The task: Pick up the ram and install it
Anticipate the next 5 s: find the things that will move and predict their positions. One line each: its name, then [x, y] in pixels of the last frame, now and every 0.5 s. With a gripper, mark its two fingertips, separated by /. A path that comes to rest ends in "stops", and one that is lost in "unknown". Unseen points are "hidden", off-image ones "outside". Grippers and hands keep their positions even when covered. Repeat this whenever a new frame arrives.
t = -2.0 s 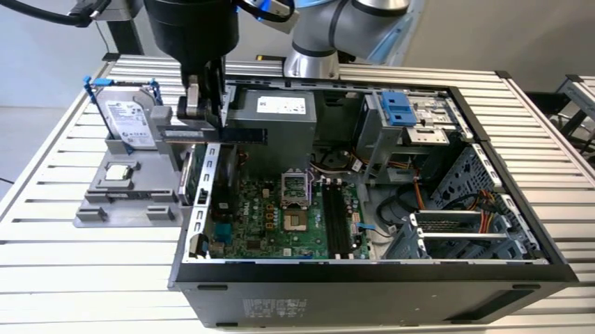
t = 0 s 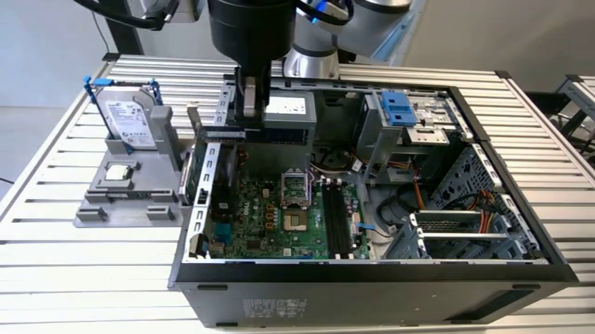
blue RAM stick: [256, 135] [266, 135] [276, 135] [285, 136] [292, 136] [299, 136] [306, 136] [314, 136] [323, 137] [332, 137] [340, 138]
gripper: [256, 135]/[256, 135] [266, 135]/[266, 135] [278, 135]/[278, 135] [287, 136]/[287, 136] [292, 136]/[292, 136] [298, 136]/[298, 136] [307, 136]/[307, 136] [315, 136]/[315, 136] [325, 136]/[325, 136] [333, 137]/[333, 137] [340, 138]/[340, 138]

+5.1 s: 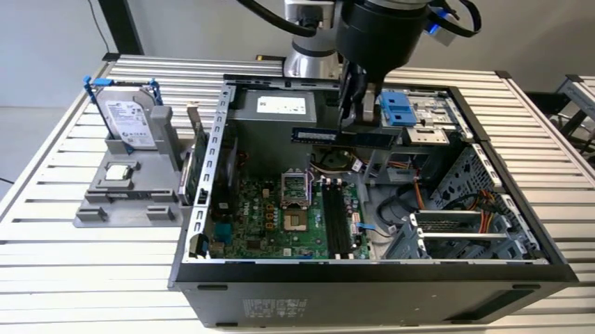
blue RAM stick: [342, 138] [351, 139] [356, 140] [361, 141] stops
gripper: [342, 138]/[342, 138] [351, 138]/[351, 138] [359, 140]/[359, 140] stops

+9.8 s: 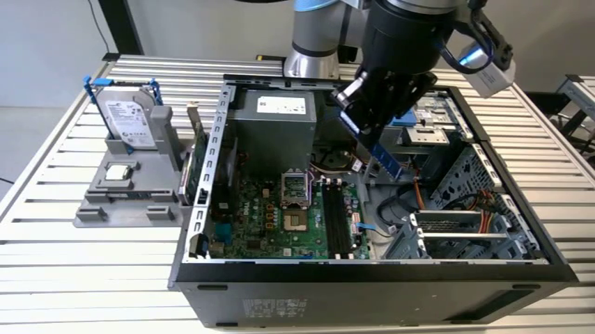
blue RAM stick: [371, 146] [371, 146] [372, 147] [372, 148] [373, 149] [372, 151] [372, 153] [371, 155] [370, 158] [368, 162] [367, 166]
gripper: [367, 140]/[367, 140] [368, 140]/[368, 140] [368, 141]/[368, 141] [369, 141]/[369, 141] [369, 141]/[369, 141] [369, 142]/[369, 142] [368, 144]/[368, 144] [366, 147]/[366, 147] [366, 148]/[366, 148] [366, 150]/[366, 150] [364, 154]/[364, 154]

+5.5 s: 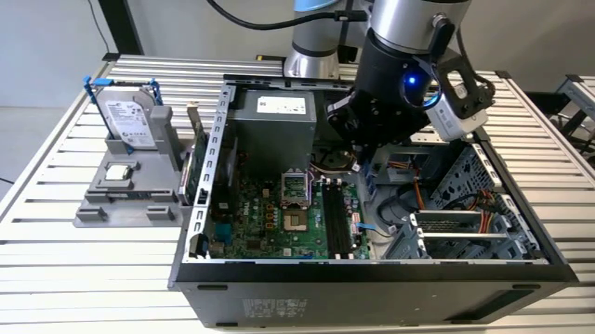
blue RAM stick: [365, 170] [363, 173] [361, 178] [360, 181] [358, 185] [359, 187] [361, 191] [362, 194] [360, 197] [358, 199] [356, 202]
gripper: [362, 159]/[362, 159] [361, 163]/[361, 163] [360, 168]/[360, 168] [358, 172]/[358, 172] [357, 176]/[357, 176] [359, 180]/[359, 180] [363, 183]/[363, 183] [362, 186]/[362, 186] [362, 187]/[362, 187] [361, 191]/[361, 191] [356, 194]/[356, 194]

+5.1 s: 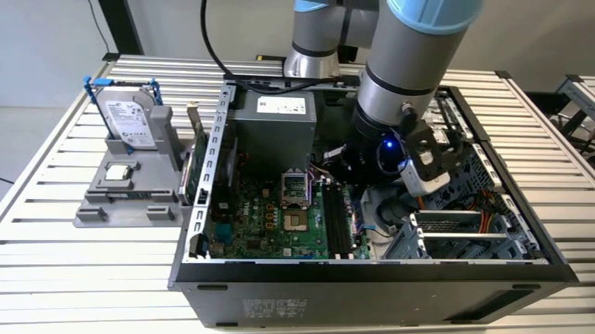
blue RAM stick: [355, 202] [353, 206] [351, 209] [351, 212] [350, 214] stops
gripper: [356, 195]/[356, 195] [354, 198]/[354, 198] [352, 202]/[352, 202] [351, 205]/[351, 205] [351, 208]/[351, 208] [350, 210]/[350, 210] stops

